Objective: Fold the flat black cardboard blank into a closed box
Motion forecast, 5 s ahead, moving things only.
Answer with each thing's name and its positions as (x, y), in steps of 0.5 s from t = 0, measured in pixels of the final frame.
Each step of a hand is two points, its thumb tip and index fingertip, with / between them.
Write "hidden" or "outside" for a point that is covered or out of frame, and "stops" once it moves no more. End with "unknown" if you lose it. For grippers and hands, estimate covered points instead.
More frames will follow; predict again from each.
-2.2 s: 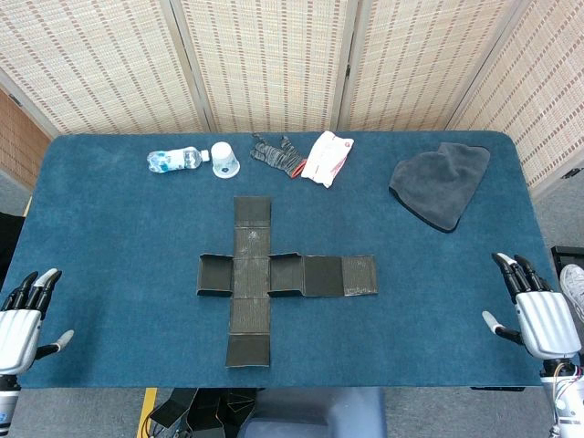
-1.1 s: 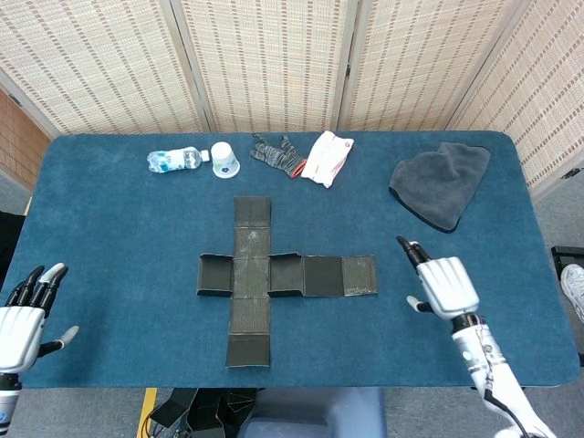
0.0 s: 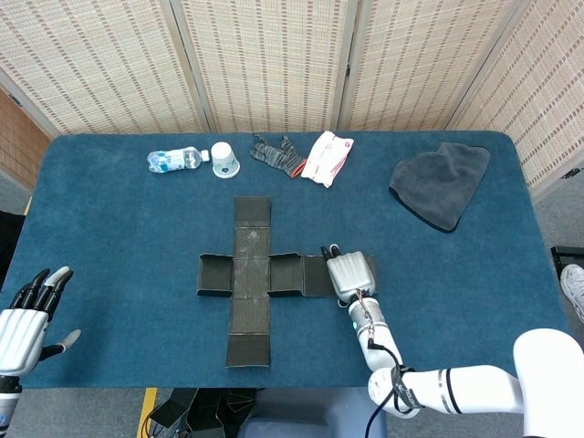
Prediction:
left robot hand: (79, 331)/(72, 269) (77, 333)/(70, 271) (75, 336)/(69, 274) (75, 338)/(68, 276) (75, 339)/(67, 277) (76, 333)/(68, 273) (96, 310)/(96, 252) (134, 294)/(146, 241) (161, 294)/(182, 245) (180, 294)/(202, 247) (193, 296)/(215, 244)
right robot hand: (339, 302)/(323, 247) (327, 295)/(314, 250) (320, 291)/(308, 252) (319, 289)/(307, 252) (318, 288)/(307, 251) (316, 287)/(305, 250) (317, 292)/(305, 249) (320, 297)/(305, 250) (321, 299)/(305, 251) (318, 299)/(302, 252) (312, 299)/(296, 251)

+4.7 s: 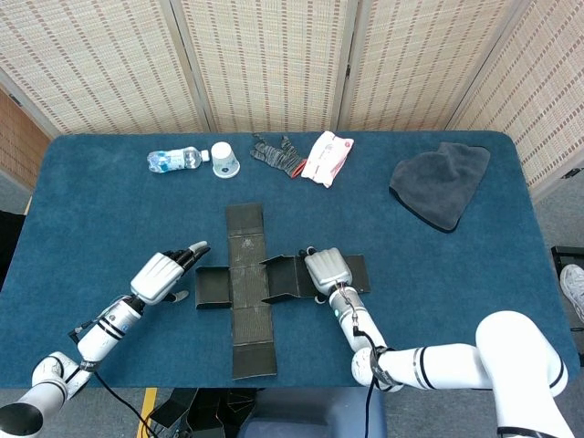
left robot hand: (188, 293)/(209, 245) (197, 297)/(219, 244) (206, 300)/(228, 242) (222, 303)/(235, 243) (230, 306)/(241, 245) (232, 310)/(243, 252) (235, 316)/(245, 255) (237, 318)/(245, 258) (239, 320)/(243, 262) (239, 321)/(245, 269) (237, 317)/(246, 265)
right robot hand: (317, 299)/(300, 252) (308, 298)/(293, 251) (308, 293)/(287, 246) (294, 283)/(273, 245) (287, 281)/(263, 246) (281, 280)/(255, 247) (275, 283)/(248, 250) (274, 284)/(250, 251) (276, 282)/(250, 250) (283, 271)/(258, 243) (292, 270)/(269, 241)

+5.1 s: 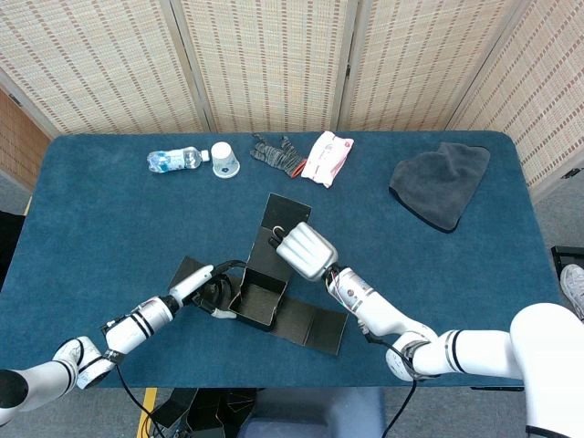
black cardboard box blank: (266, 285) (269, 285) (269, 285) (266, 283) (251, 266) (239, 244) (239, 239) (233, 243) (239, 250) (246, 259) (255, 263)
left robot hand: (236, 316)/(246, 264) (241, 322)/(246, 270) (244, 324)/(246, 275) (240, 318)/(242, 270) (220, 302)/(220, 254) (205, 286)/(203, 237) (210, 288)/(210, 239) (213, 292)/(210, 242) (223, 300)/(219, 250) (235, 310)/(229, 259) (242, 315)/(239, 262)
right robot hand: (294, 269)/(271, 241) (299, 268)/(278, 241) (304, 267)/(284, 240) (314, 266)/(292, 235) (337, 271)/(311, 224) (334, 292)/(300, 239) (297, 280)/(270, 232) (295, 281)/(264, 228) (277, 277)/(249, 233) (275, 287)/(242, 250) (279, 298)/(249, 275)

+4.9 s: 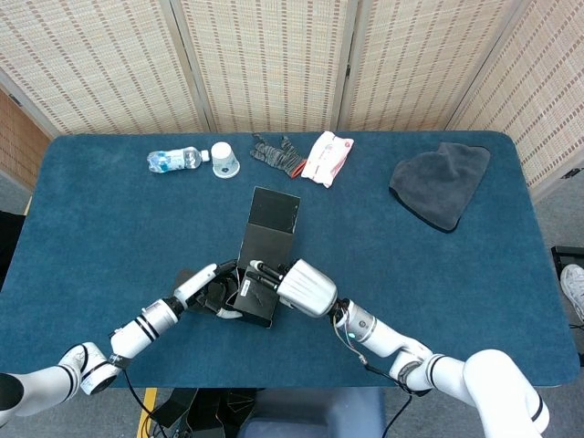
left robot hand: (242, 315)/(238, 261) (245, 316)/(241, 264) (245, 317)/(243, 262) (245, 317)/(243, 261) (245, 316)/(243, 261) (245, 315)/(245, 260) (245, 313)/(248, 258) (245, 312)/(251, 257) (245, 311)/(252, 257) (243, 310)/(250, 255) (238, 312)/(243, 254)
right robot hand: (278, 297)/(247, 273) (279, 302)/(255, 284) (281, 303)/(257, 287) (282, 305)/(258, 291) (282, 307)/(259, 293) (277, 309)/(256, 295) (275, 309)/(259, 297) (275, 309)/(261, 297) (280, 306)/(262, 293) (296, 301)/(269, 268) (327, 320)/(314, 264)

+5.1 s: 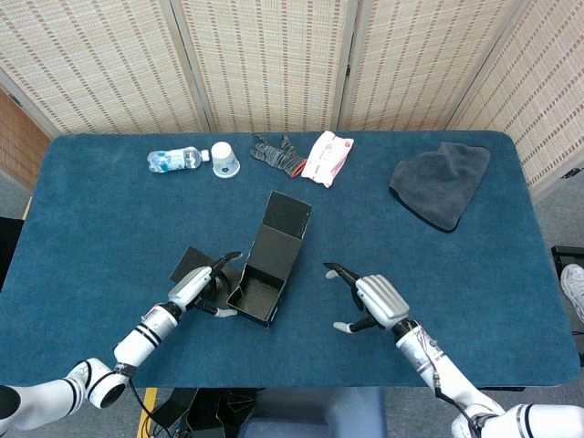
black cardboard box blank: (256, 262) (255, 262) (252, 260) (249, 257) (247, 256) (247, 256) (247, 256) (246, 255) (250, 246) (277, 224) (272, 226)
left robot hand: (236, 312)/(242, 254) (227, 314)/(232, 254) (208, 308)/(207, 247) (202, 307)/(200, 246) (201, 307)/(199, 246) (199, 306)/(197, 244) (197, 304)/(194, 242) (194, 301)/(189, 240) (184, 290)/(175, 228) (158, 262)/(135, 203) (203, 266)/(183, 204)
right robot hand: (334, 325)/(325, 265) (319, 334)/(317, 271) (284, 325)/(289, 263) (289, 314)/(292, 253) (287, 318)/(291, 258) (280, 321)/(287, 262) (273, 318)/(284, 263) (268, 316)/(281, 264) (269, 306)/(284, 258) (293, 284)/(318, 239) (291, 286)/(313, 241)

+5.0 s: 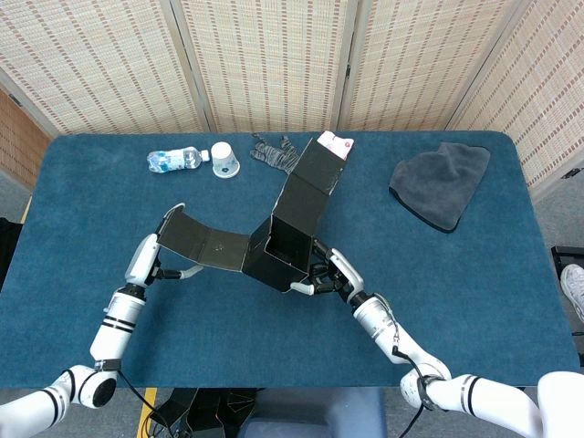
black cardboard box blank: (272, 226) (265, 228) (262, 230) (264, 233) (263, 233) (263, 232) (267, 230) (267, 231) (268, 232) (267, 235) (268, 240)
left robot hand: (203, 266)/(183, 204) (210, 269)/(197, 199) (204, 266)/(189, 191) (210, 262)/(193, 191) (216, 261)/(208, 200) (220, 267)/(226, 226) (224, 276)/(240, 230) (230, 278)/(250, 232) (238, 277)/(256, 235) (241, 283)/(257, 250) (243, 290)/(258, 263)
right robot hand: (291, 286)/(313, 241) (286, 289)/(307, 243) (282, 293)/(302, 247) (276, 296)/(295, 248) (277, 297)/(292, 248) (278, 297)/(291, 248) (282, 294)/(296, 246) (284, 295)/(294, 246) (284, 296)/(294, 247) (284, 297)/(292, 248) (287, 301)/(294, 253)

